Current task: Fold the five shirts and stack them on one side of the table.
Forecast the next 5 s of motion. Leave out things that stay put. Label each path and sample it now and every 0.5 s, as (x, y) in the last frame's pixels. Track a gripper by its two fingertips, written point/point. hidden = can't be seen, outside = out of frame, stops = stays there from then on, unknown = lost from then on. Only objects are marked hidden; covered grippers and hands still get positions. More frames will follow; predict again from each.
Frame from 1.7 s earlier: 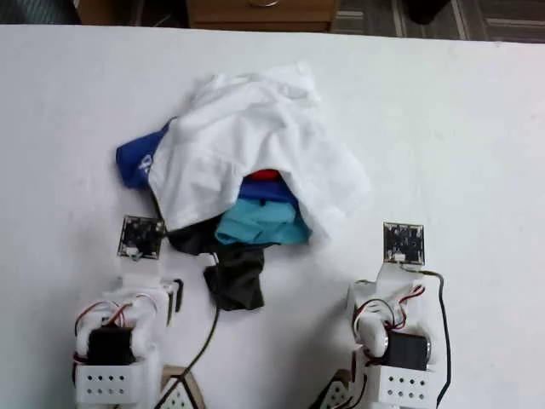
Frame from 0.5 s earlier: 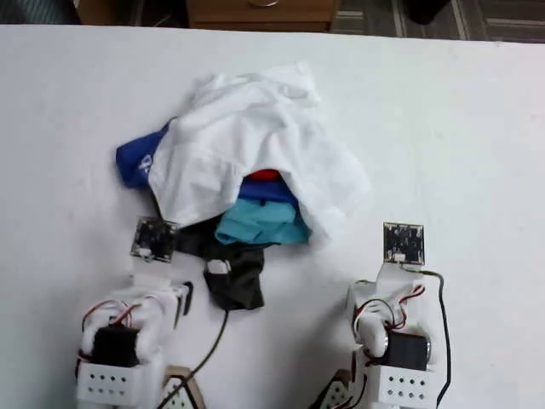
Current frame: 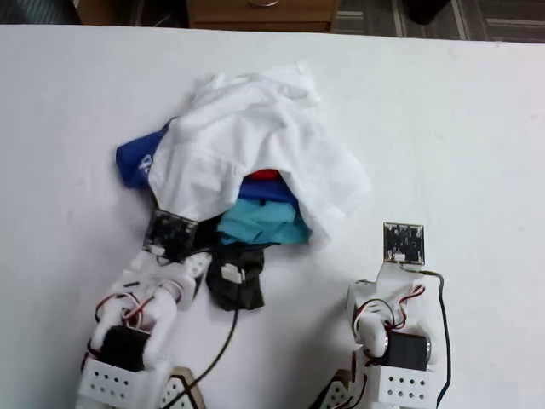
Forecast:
white shirt: (254, 153) (254, 153) (254, 153) (254, 153) (254, 153) (254, 154) (255, 160) (238, 173) (153, 189) (58, 241) (41, 251)
left gripper: (174, 271)/(187, 274) (177, 249)/(203, 252) (179, 228)/(219, 230) (182, 206)/(234, 208) (183, 199)/(238, 195) (188, 190)/(243, 186) (200, 183)/(237, 196) (147, 192)/(155, 196) (5, 184)/(14, 187) outside outside
right gripper: (383, 291)/(372, 290) (383, 291)/(372, 290) (383, 291)/(372, 290) (383, 291)/(372, 290) (383, 291)/(372, 290) (383, 291)/(372, 290) (383, 291)/(372, 290) (383, 291)/(372, 290) (383, 291)/(372, 290) (380, 291)/(369, 290) (369, 286)/(356, 286)

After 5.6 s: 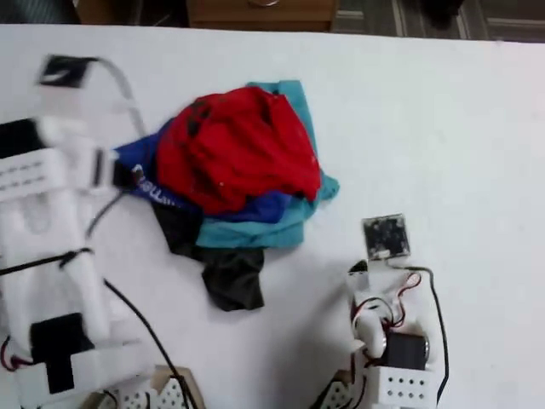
red shirt: (238, 149) (238, 149) (244, 149) (226, 142) (124, 164) (46, 202) (37, 213) (32, 220) stops
dark blue shirt: (201, 175) (201, 175) (201, 177) (166, 170) (61, 198) (5, 256) hidden hidden (6, 300) stops
left gripper: (83, 185)/(140, 179) (191, 183)/(239, 196) (210, 189)/(234, 199) (152, 170)/(162, 174) outside outside outside outside (96, 158)/(135, 157) (199, 175)/(239, 201) (214, 185)/(234, 200)

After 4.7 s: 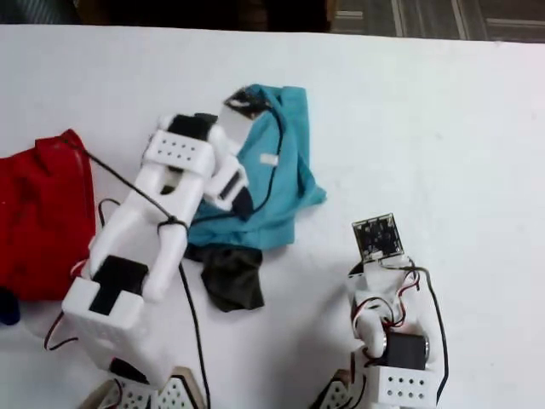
white shirt: (41, 251) (41, 251) (41, 251) (41, 251) (41, 251) (41, 251) (41, 251) (40, 251) (37, 256) (13, 273) (13, 273)
red shirt: (32, 220) (32, 220) (32, 220) (32, 220) (32, 220) (32, 220) (32, 220) (33, 219) (34, 213) (24, 177) (24, 177)
dark blue shirt: (6, 300) (6, 300) (6, 300) (6, 300) hidden (6, 300) (6, 300) hidden hidden hidden (3, 212)
teal shirt: (256, 176) (253, 172) (185, 159) (27, 187) (15, 209) (17, 211) (20, 218) (20, 217) (20, 213) (2, 157) (1, 159)
left gripper: (212, 186)/(250, 215) (215, 184)/(223, 190) (111, 149)/(121, 150) outside outside outside outside (67, 241)/(103, 253) (72, 290)/(83, 293) (21, 276)/(32, 273) (0, 274)/(5, 269)

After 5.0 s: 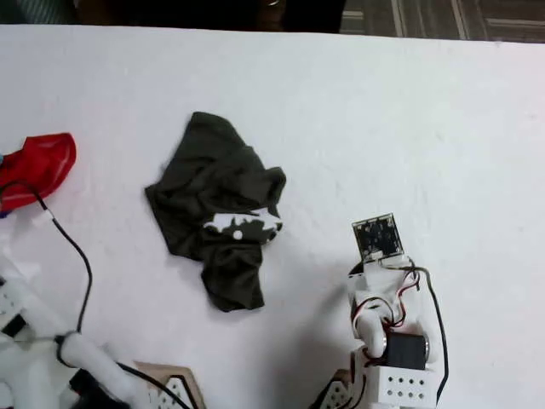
dark blue shirt: (3, 212) (6, 226) hidden hidden hidden hidden hidden hidden hidden hidden hidden
black printed shirt: (218, 209) (218, 209) (218, 209) (218, 209) (219, 209) (219, 210) (220, 211) (232, 213) (247, 215) (259, 225) (272, 230)
left gripper: (0, 274)/(5, 269) (65, 269)/(77, 269) (57, 256)/(87, 255) (32, 255)/(74, 250) outside outside outside outside (24, 210)/(72, 218) (124, 199)/(165, 220) (198, 248)/(223, 268)
right gripper: (375, 274)/(358, 269) (378, 262)/(361, 260) (380, 238)/(360, 240) (319, 199)/(296, 209) (259, 174)/(235, 188) (229, 163)/(206, 178) (199, 151)/(177, 168) (257, 155)/(242, 166) (338, 162)/(330, 166) (349, 220)/(341, 228) (381, 223)/(372, 228)

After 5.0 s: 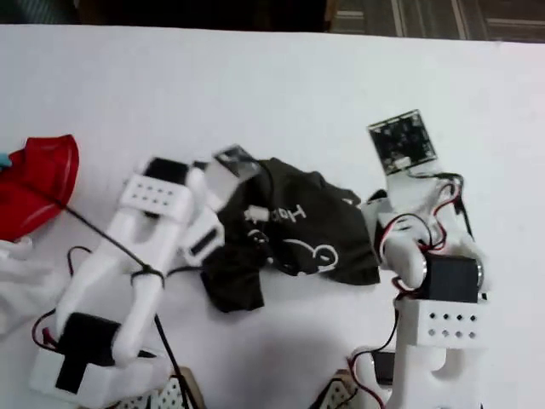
black printed shirt: (272, 230) (275, 230) (268, 229) (249, 227) (243, 228) stops
left gripper: (198, 248)/(223, 268) (215, 273)/(232, 287) (187, 254)/(195, 260) (114, 193)/(122, 197) (82, 182)/(107, 193) (112, 204)/(143, 220) (134, 210)/(166, 229) (143, 206)/(177, 225) (153, 203)/(187, 221) (242, 209)/(262, 230) (216, 193)/(231, 207)
right gripper: (381, 223)/(372, 228) (403, 240)/(394, 242) (412, 244)/(398, 247) (423, 251)/(398, 256) (403, 254)/(377, 262) (368, 242)/(342, 251) (354, 227)/(330, 235) (353, 213)/(335, 218) (352, 199)/(339, 200) (414, 204)/(402, 202) (432, 216)/(420, 213)

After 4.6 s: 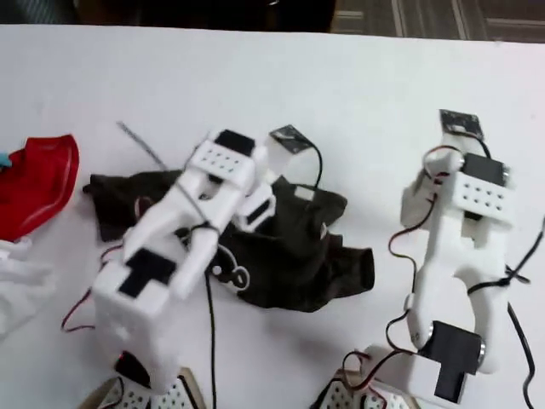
black printed shirt: (244, 229) (239, 229) (235, 229) (225, 233) (216, 237) (209, 240) (209, 239) (207, 233) (204, 228) stops
left gripper: (254, 210)/(272, 231) (210, 191)/(224, 204) (172, 175)/(183, 180) (163, 178)/(186, 184) (155, 181)/(190, 187) (152, 181)/(187, 187) (157, 173)/(173, 177) (146, 158)/(160, 161) (133, 158)/(150, 161) stops
right gripper: (422, 204)/(410, 202) (433, 218)/(422, 214) (441, 231)/(429, 227) (429, 242)/(412, 242) (417, 253)/(394, 257) (408, 262)/(383, 269) (405, 264)/(382, 273) (402, 264)/(379, 273) stops

